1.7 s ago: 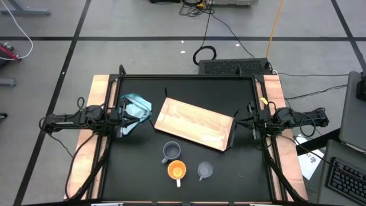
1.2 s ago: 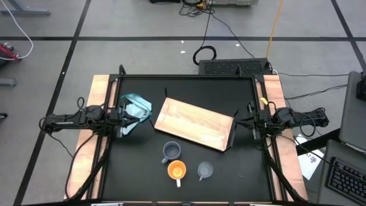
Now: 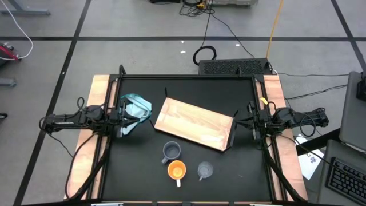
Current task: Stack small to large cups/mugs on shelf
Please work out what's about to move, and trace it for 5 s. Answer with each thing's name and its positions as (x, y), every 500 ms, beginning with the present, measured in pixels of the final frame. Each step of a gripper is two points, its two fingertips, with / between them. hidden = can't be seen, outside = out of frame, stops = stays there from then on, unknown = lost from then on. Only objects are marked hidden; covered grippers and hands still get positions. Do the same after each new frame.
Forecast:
left gripper: (140, 120)/(140, 119) (139, 119)/(139, 118) (138, 118)/(138, 117) (137, 121)/(137, 119) (146, 126)/(146, 125) (157, 134)/(158, 133) (167, 146)/(168, 145) (172, 160)/(174, 157) (172, 167)/(176, 161) (173, 169)/(178, 162) (175, 171)/(180, 163)

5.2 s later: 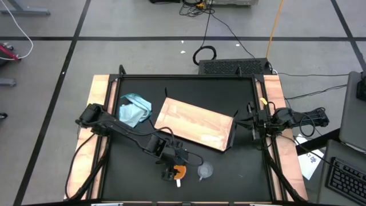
orange mug with white handle: (177, 171) (177, 171) (176, 175) (174, 170) (172, 164) (169, 158) (165, 144) (167, 129) (172, 114) (174, 108) (173, 111)
left gripper: (176, 172)/(181, 163) (176, 172)/(181, 164) (176, 170)/(179, 166) (175, 164)/(177, 161) (173, 158)/(175, 155) (171, 151)/(173, 148) (167, 137)/(168, 133) (168, 121)/(170, 118) (173, 107)/(174, 103) (176, 102)/(177, 99) (175, 106)/(177, 103)

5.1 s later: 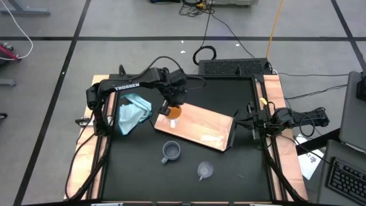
orange mug with white handle: (173, 112) (174, 116) stops
left gripper: (175, 107)/(177, 104) (176, 112)/(178, 108) (176, 113)/(177, 110) (175, 115)/(178, 110) (175, 117)/(179, 110) (173, 117)/(177, 107) (169, 117)/(174, 102) (166, 116)/(170, 97) (153, 122)/(156, 105) (146, 129)/(147, 119) (145, 134)/(146, 130)

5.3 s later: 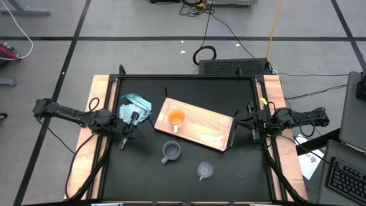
right gripper: (236, 121)/(236, 122) (236, 121)/(236, 122) (236, 121)/(236, 122) (235, 121)/(235, 122) (226, 123)/(227, 125) (218, 126)/(218, 128) (208, 129)/(209, 131) (196, 134)/(196, 136) (187, 140)/(188, 141) (182, 147)/(183, 149) (179, 150)/(181, 152)

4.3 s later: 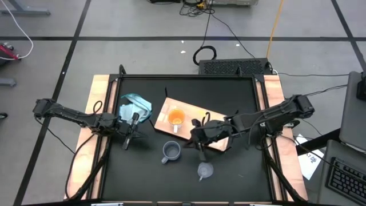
right gripper: (183, 146)/(184, 148) (181, 150)/(182, 151) (176, 147)/(178, 150) (173, 144)/(176, 150) (175, 141)/(177, 148) (175, 143)/(177, 150) (177, 142)/(175, 149) stops

